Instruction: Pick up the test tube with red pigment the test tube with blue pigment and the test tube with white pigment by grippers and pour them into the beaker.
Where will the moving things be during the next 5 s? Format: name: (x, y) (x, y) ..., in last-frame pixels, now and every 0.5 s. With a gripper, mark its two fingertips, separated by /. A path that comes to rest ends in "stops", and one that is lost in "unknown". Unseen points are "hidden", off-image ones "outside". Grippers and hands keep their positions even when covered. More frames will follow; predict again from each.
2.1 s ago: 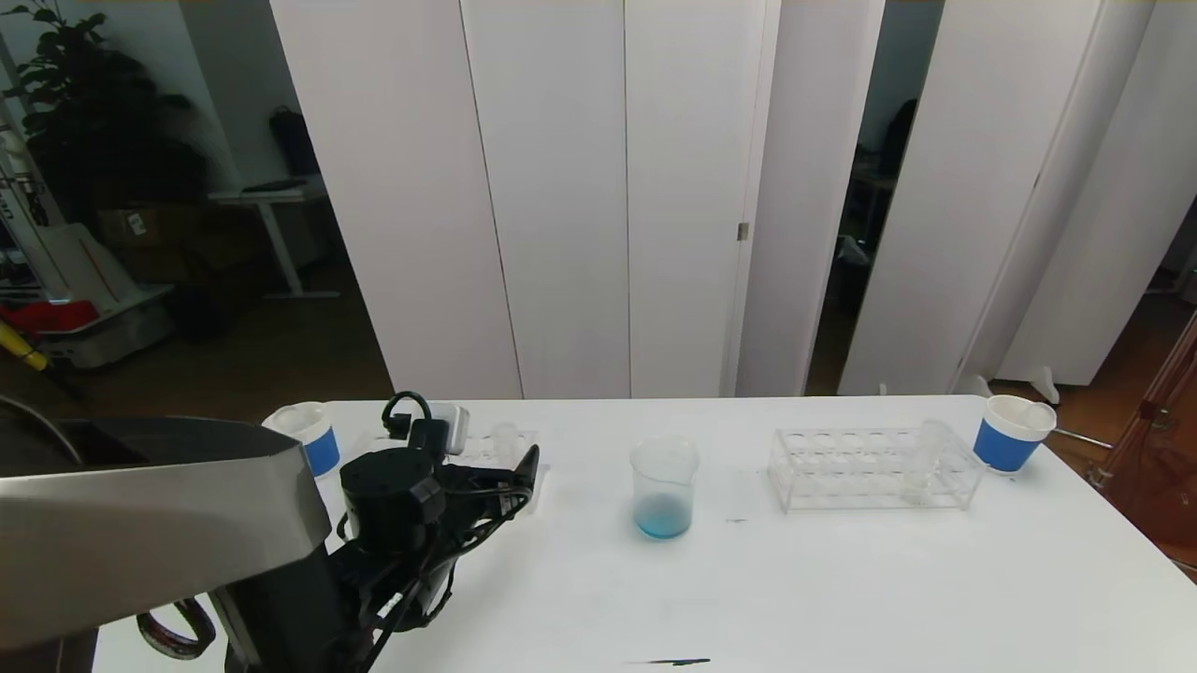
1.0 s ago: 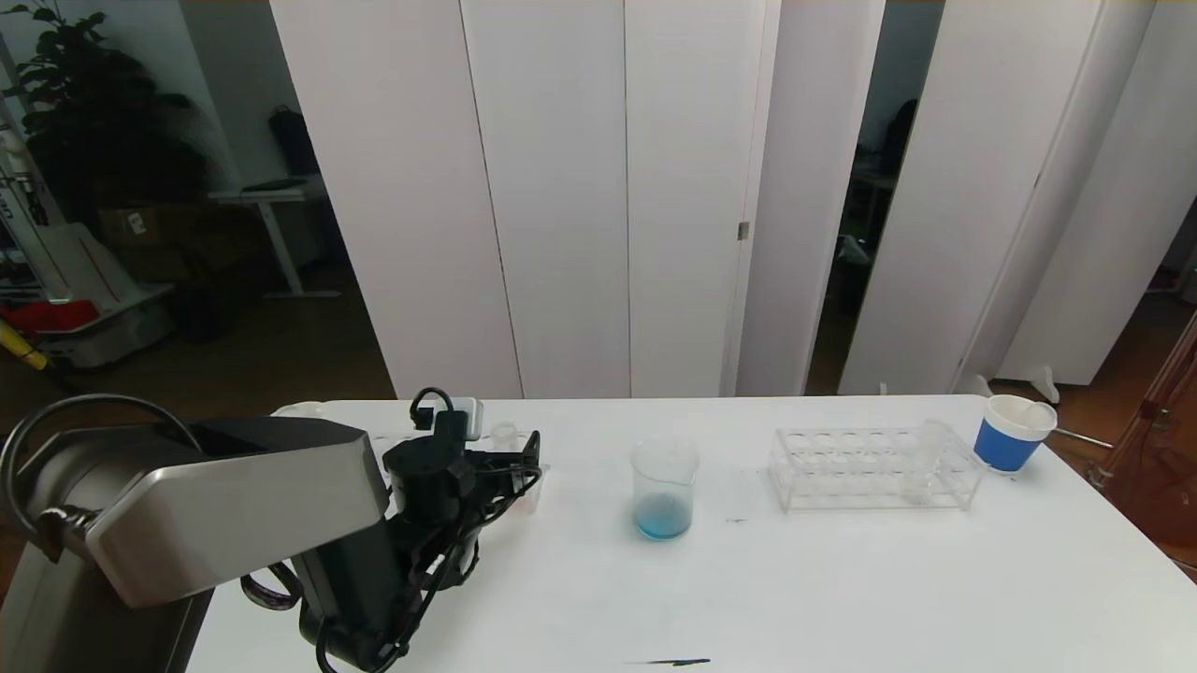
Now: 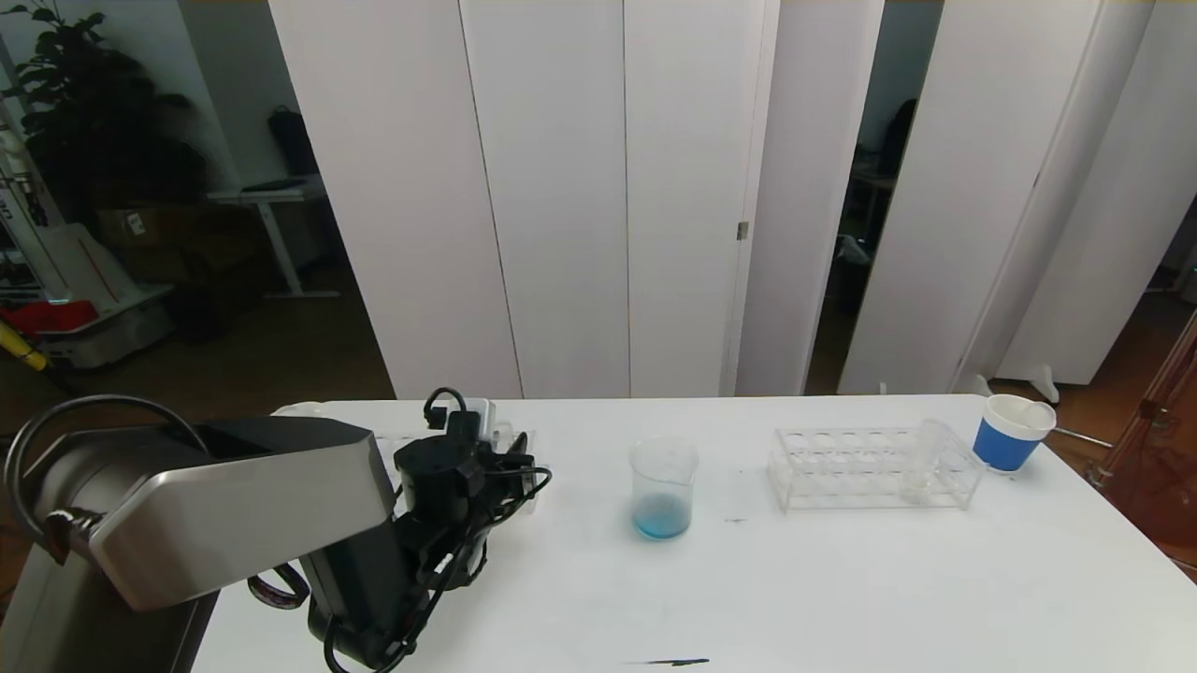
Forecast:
test tube with red pigment: (505, 462) (502, 453) (484, 421) (467, 394) (401, 350) (332, 305) (315, 268) (344, 238) (399, 225) (481, 231) (548, 252)
left gripper: (492, 434)/(526, 432) (487, 425)/(522, 423) (469, 394)/(505, 393) (455, 366)/(493, 365) (393, 319)/(428, 320) (326, 271)/(359, 274) (313, 233)/(345, 237) (346, 203)/(379, 208) (408, 188)/(439, 199) (499, 193)/(525, 214) (561, 215)/(592, 247)

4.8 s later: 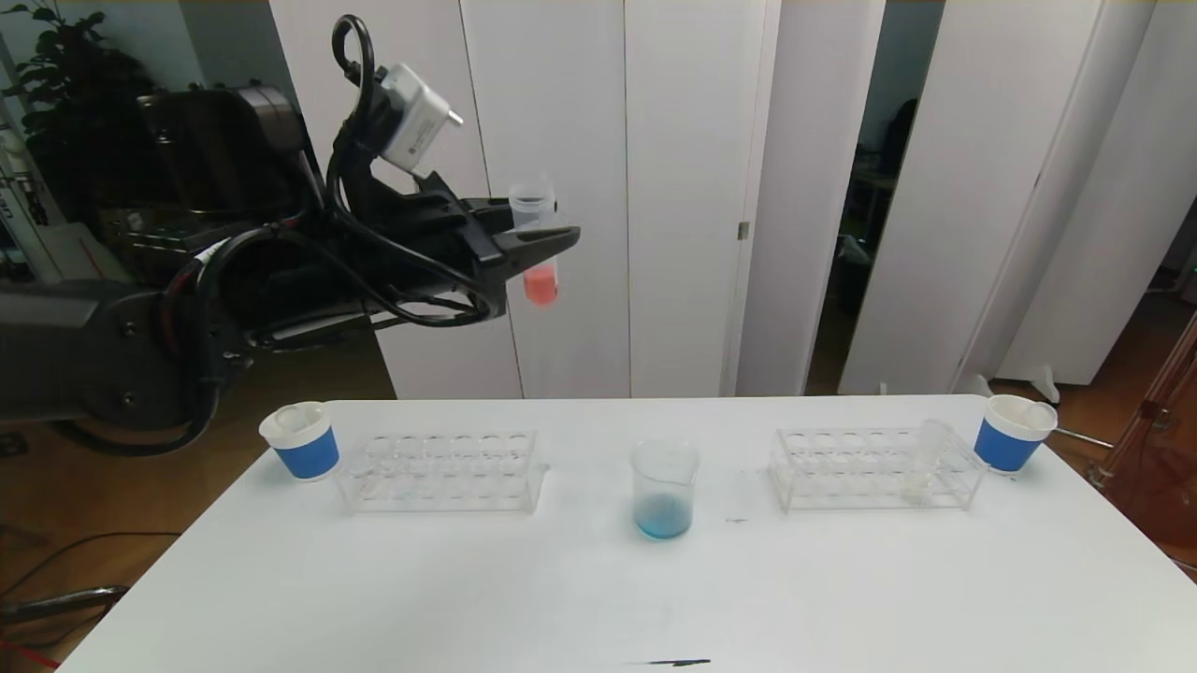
test tube with red pigment: (535, 239) (566, 271) (608, 272) (636, 296) (646, 321) (647, 331) (649, 340) (646, 344) (641, 345) stops
left gripper: (556, 204)/(580, 232) (570, 232)/(610, 270) (627, 235)/(652, 278) (659, 267)/(673, 309) (668, 296)/(676, 334) (671, 303)/(678, 340) (674, 311)/(680, 345) (672, 317)/(677, 349) (667, 321)/(671, 351) stops

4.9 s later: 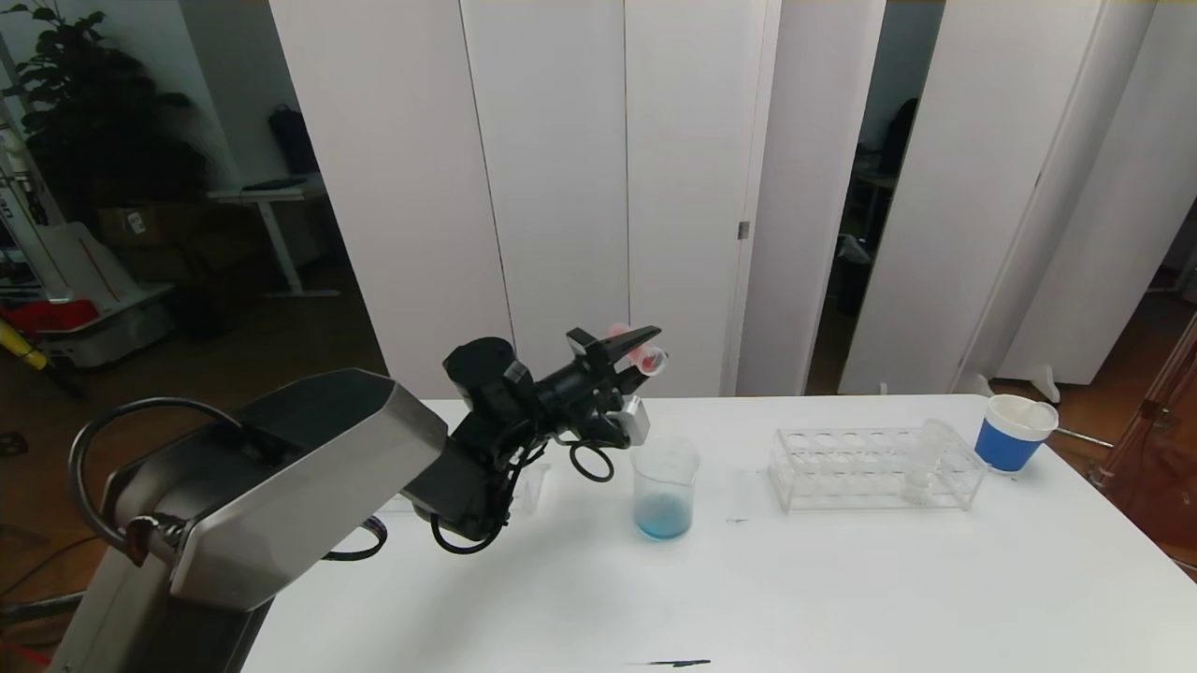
test tube with red pigment: (636, 348) (638, 346) (639, 349) (640, 348) (639, 345) (637, 340) (633, 334) (628, 344) (605, 369) (551, 380) (494, 395)
left gripper: (662, 329)/(666, 355) (662, 326)/(668, 350) (664, 332)/(669, 356) (664, 330)/(670, 354) (663, 328)/(669, 351) (662, 325)/(667, 347) (658, 317)/(661, 340) (653, 324)/(653, 351) (617, 339)/(627, 371) (559, 354)/(579, 373) (498, 371)/(524, 381)

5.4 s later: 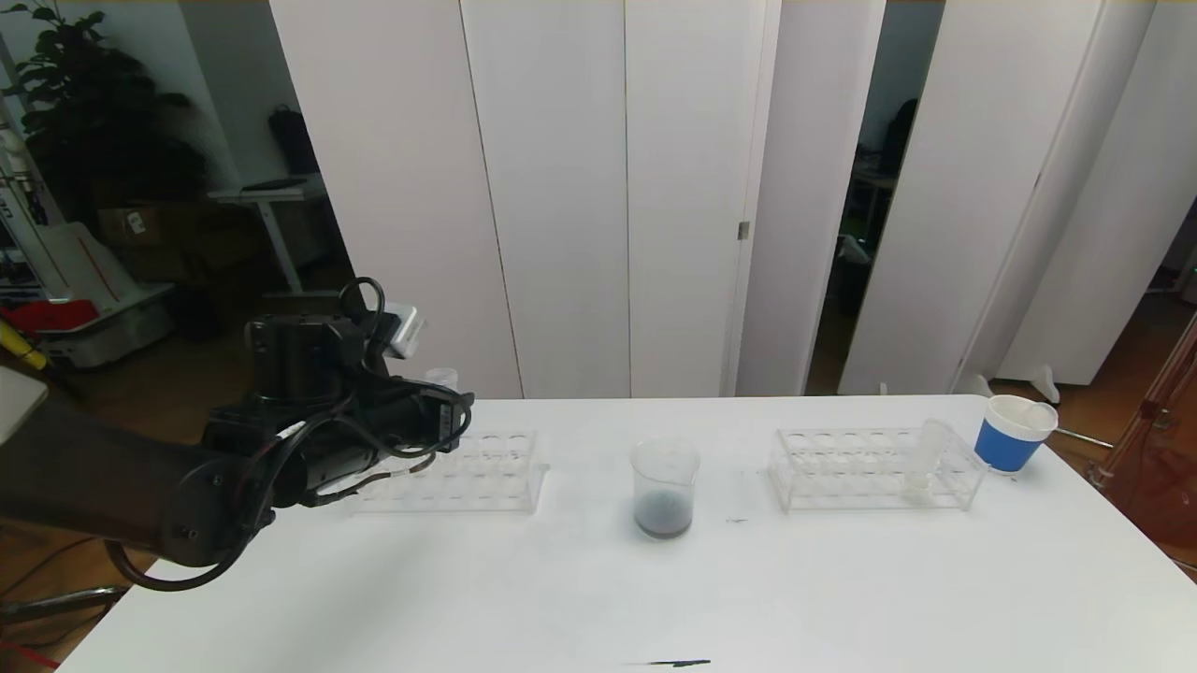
test tube with red pigment: (445, 411) (338, 355) (293, 352) (251, 353) (258, 380) (269, 397) (279, 409) (286, 423) stops
left gripper: (445, 389)/(473, 396) (329, 324)/(361, 330) (282, 321)/(313, 326) (239, 323)/(269, 327) (245, 350)/(275, 353) (256, 369)/(284, 373) (264, 378)/(292, 381) (250, 372)/(315, 380) (239, 366)/(320, 374) (209, 327)/(296, 331) (172, 297)/(281, 305)

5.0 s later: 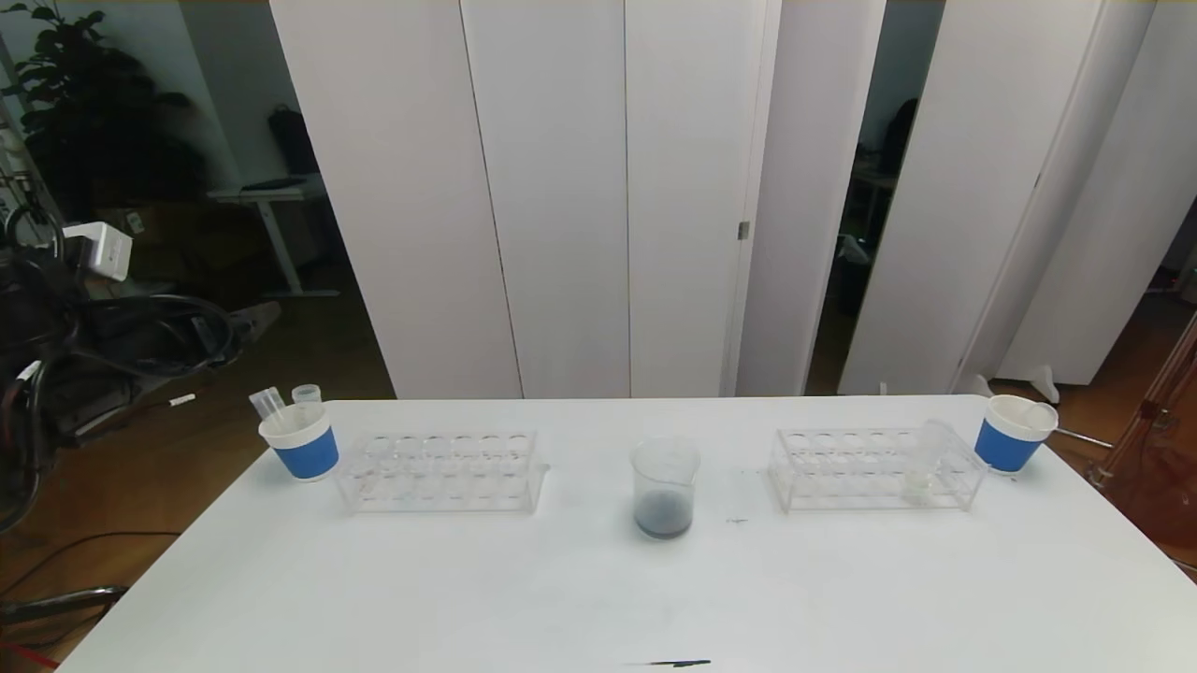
left gripper: (172, 297)/(281, 305) (104, 359)/(233, 361) (41, 441)/(204, 451) (3, 592)/(162, 584) outside outside outside outside outside outside outside

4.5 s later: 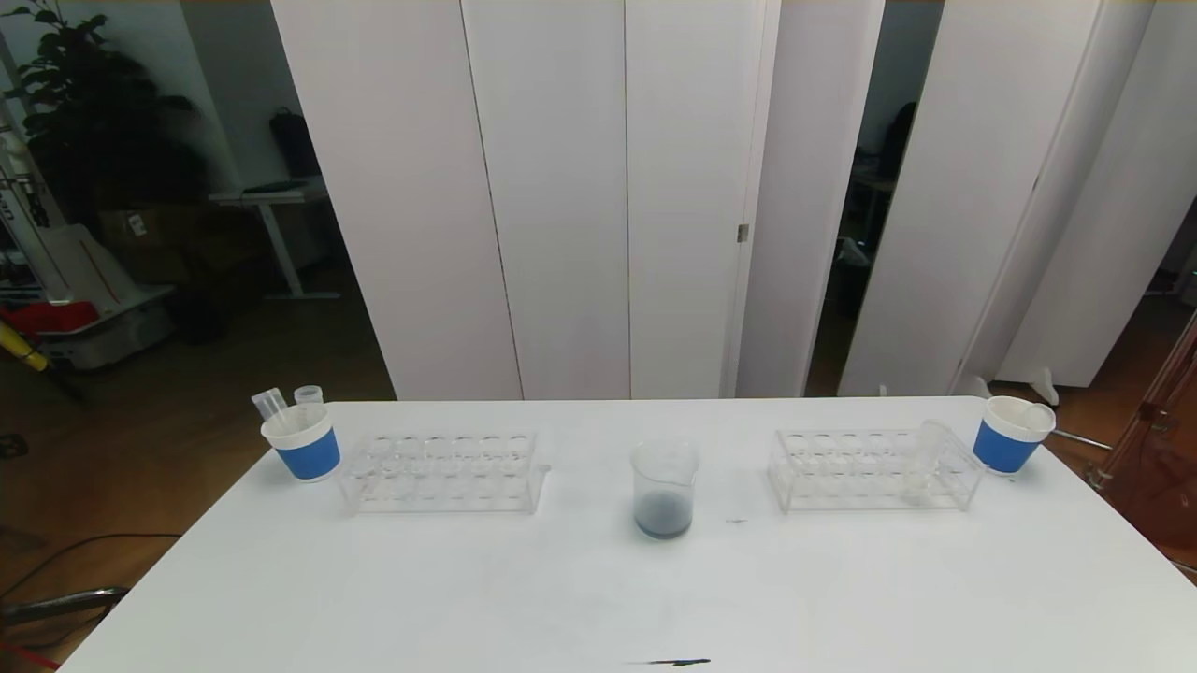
right gripper: outside outside outside outside outside (1014, 361)/(1131, 359) (974, 425)/(1084, 422) (945, 451)/(1050, 449) (915, 446)/(1014, 444) (892, 440)/(988, 438) (883, 437)/(975, 435)

